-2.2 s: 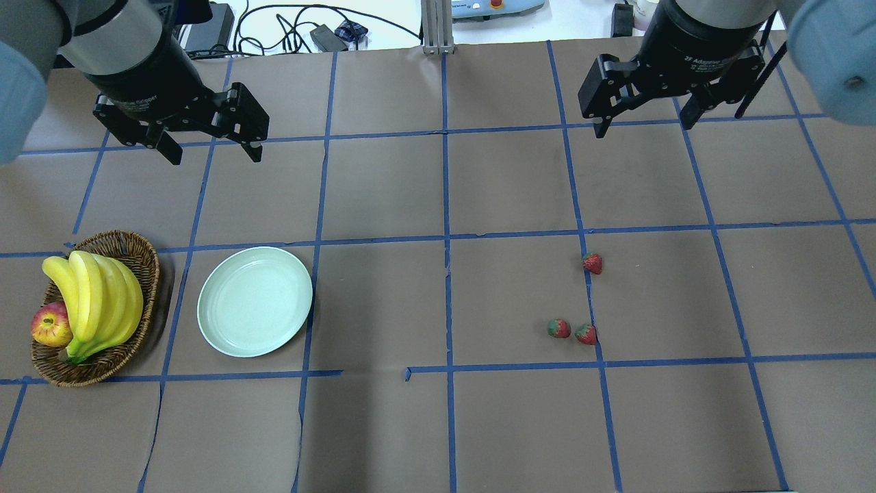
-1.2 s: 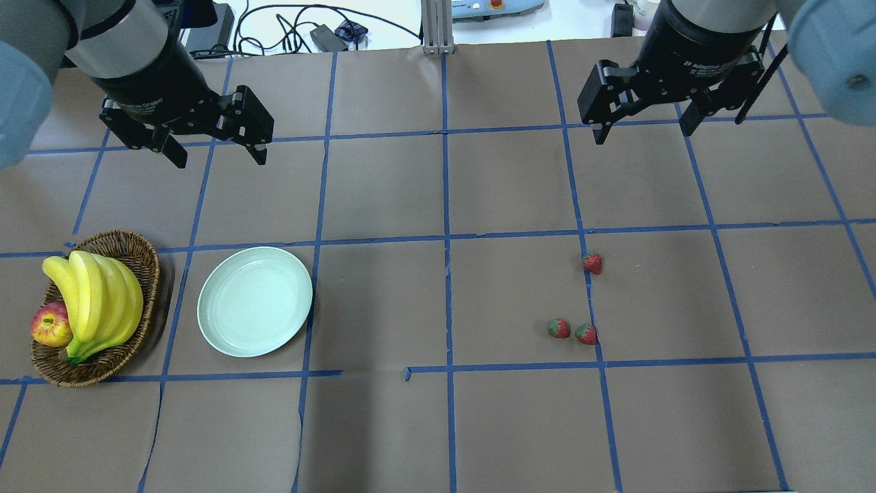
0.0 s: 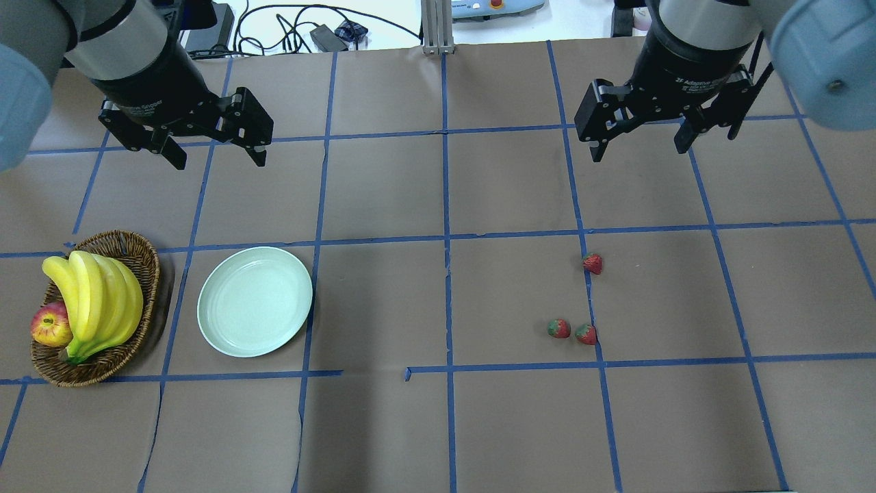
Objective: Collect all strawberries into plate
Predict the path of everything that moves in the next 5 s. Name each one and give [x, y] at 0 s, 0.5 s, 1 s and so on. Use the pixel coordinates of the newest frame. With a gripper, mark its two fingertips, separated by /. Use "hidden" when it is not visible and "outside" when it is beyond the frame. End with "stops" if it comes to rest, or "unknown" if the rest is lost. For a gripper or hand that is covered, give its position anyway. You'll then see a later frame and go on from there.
red strawberry: [593, 263] [593, 263] [593, 263] [593, 263] [592, 258] [590, 244] [587, 231] [508, 243] [454, 266] [431, 281] [428, 282]
robot's right gripper: [597, 155]/[675, 147] [589, 181]/[656, 176] [573, 215]/[628, 212] [566, 252]/[616, 249] [572, 268]/[618, 264] [584, 264]/[604, 262] [579, 232]/[597, 231] [487, 243]/[504, 244] [430, 276]/[447, 277] [418, 277]/[446, 277] [458, 263]/[509, 264]

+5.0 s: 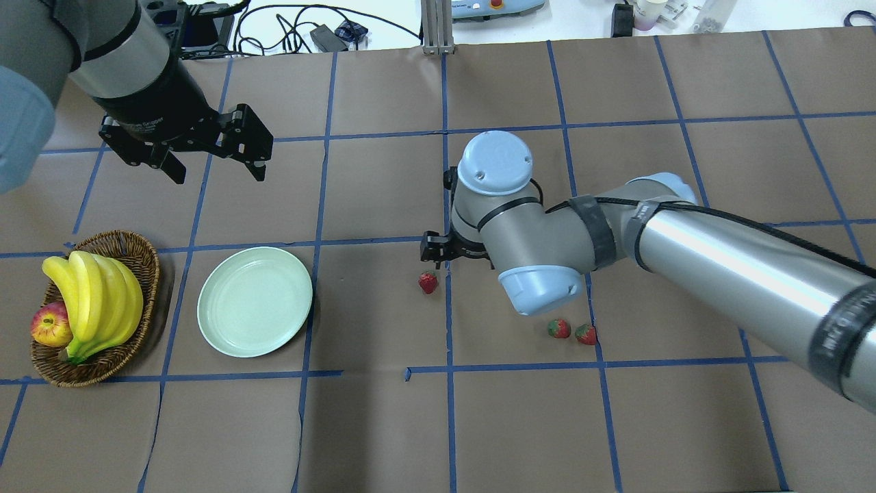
red strawberry: [558, 329] [558, 329] [558, 329] [555, 330] [546, 316] [491, 299] [414, 291] [396, 304] stops
robot's right gripper: [453, 263]/[504, 263] [522, 287]/[576, 287] [523, 311]/[576, 313] [529, 328]/[572, 329] [538, 327]/[560, 327] [487, 281]/[507, 283] [400, 294]/[419, 295] [381, 304]/[408, 305] [387, 289]/[438, 290] [497, 300]/[550, 297] [548, 345]/[599, 333]

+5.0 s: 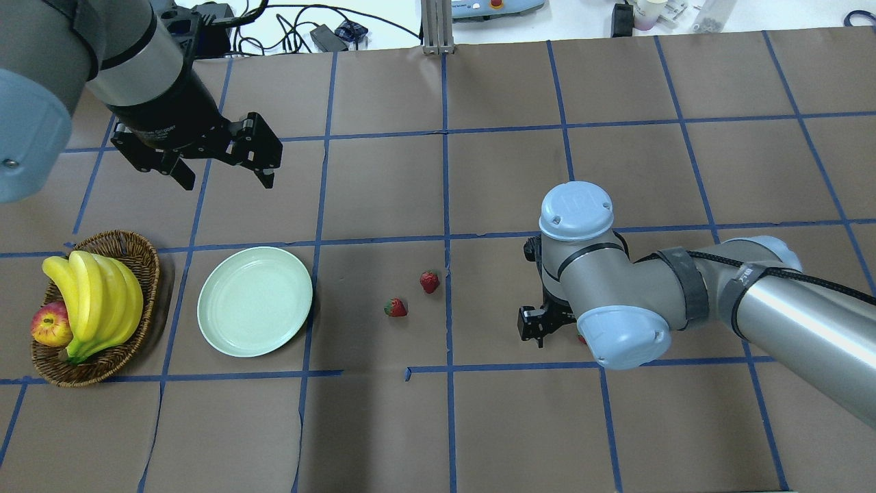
red strawberry: hidden [587, 334] [584, 331] [559, 311] [469, 266] [392, 259] [374, 266] [375, 276] stops
robot's right gripper: [547, 344]/[598, 332] [561, 346]/[609, 333] [570, 345]/[600, 337] [555, 319]/[574, 316] [456, 267]/[475, 267] [375, 254]/[394, 257] [360, 274]/[378, 276] [348, 275]/[388, 280] [378, 242]/[431, 246] [485, 195]/[548, 194] [569, 169]/[641, 168]

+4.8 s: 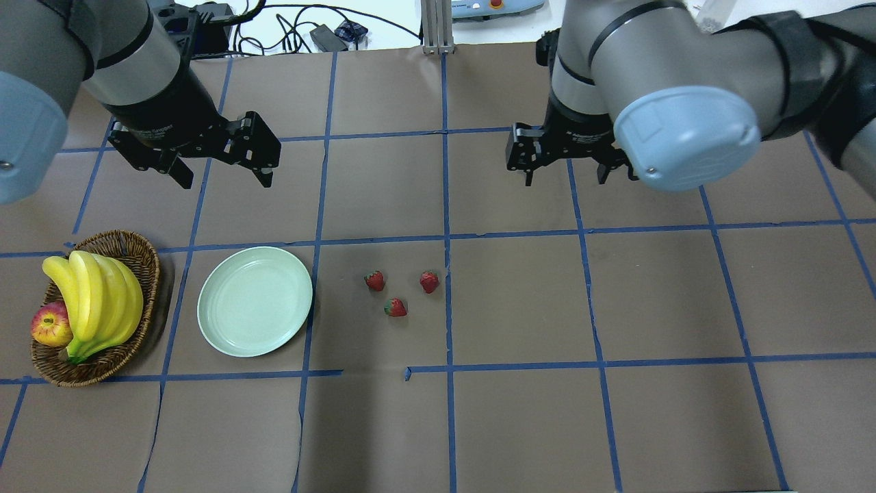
robot's left gripper: [193, 183]/[267, 181] [193, 182]/[266, 180] [196, 184]/[269, 180] [211, 189]/[282, 186] [271, 216]/[332, 212] [308, 241]/[361, 237] [331, 253]/[376, 247] [350, 277]/[389, 270] [356, 282]/[389, 275] [359, 280]/[389, 275] [366, 277]/[383, 274]
robot's right gripper: [551, 175]/[620, 173] [585, 160]/[659, 162] [580, 159]/[656, 164] [576, 154]/[653, 160] [574, 139]/[650, 145] [577, 146]/[653, 143] stops

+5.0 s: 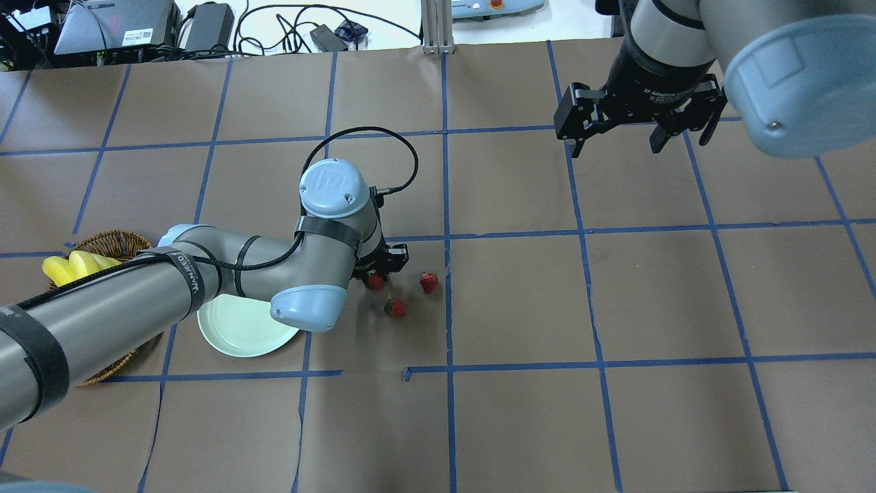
red strawberry: [396, 308] [396, 308] [396, 308] [396, 308] [396, 308] [396, 308] [396, 308] [384, 303] [354, 290] [312, 285] [277, 294]
red strawberry: [375, 281] [348, 273] [306, 287] hidden hidden hidden hidden hidden hidden hidden hidden
robot's left gripper: [366, 278]/[383, 275] [326, 269]/[344, 269] [284, 286]/[303, 289] [277, 295]/[299, 297] [286, 279]/[338, 282] [346, 297]/[395, 296] [373, 305]/[411, 304] [383, 308]/[405, 308] [369, 294]/[388, 296] [289, 278]/[309, 282] [259, 297]/[285, 302]

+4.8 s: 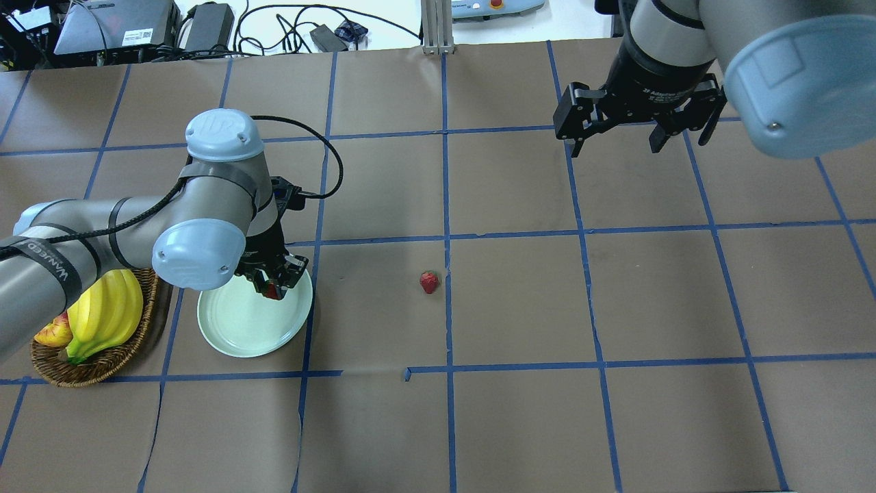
red strawberry: [428, 282] [428, 282] [428, 282] [428, 282] [414, 276] [394, 268] [322, 276] [260, 291] [250, 318] [255, 324] [255, 323]
red strawberry: [272, 290] [285, 301] stops
robot's left gripper: [260, 294]/[279, 298] [286, 282]/[331, 285] [367, 257]/[417, 248] [405, 276]/[447, 269] [415, 282]/[441, 279] [400, 266]/[417, 266] [309, 270]/[327, 273] [236, 297]/[253, 300] [224, 259]/[270, 264] [252, 203]/[312, 205] [223, 173]/[292, 180]

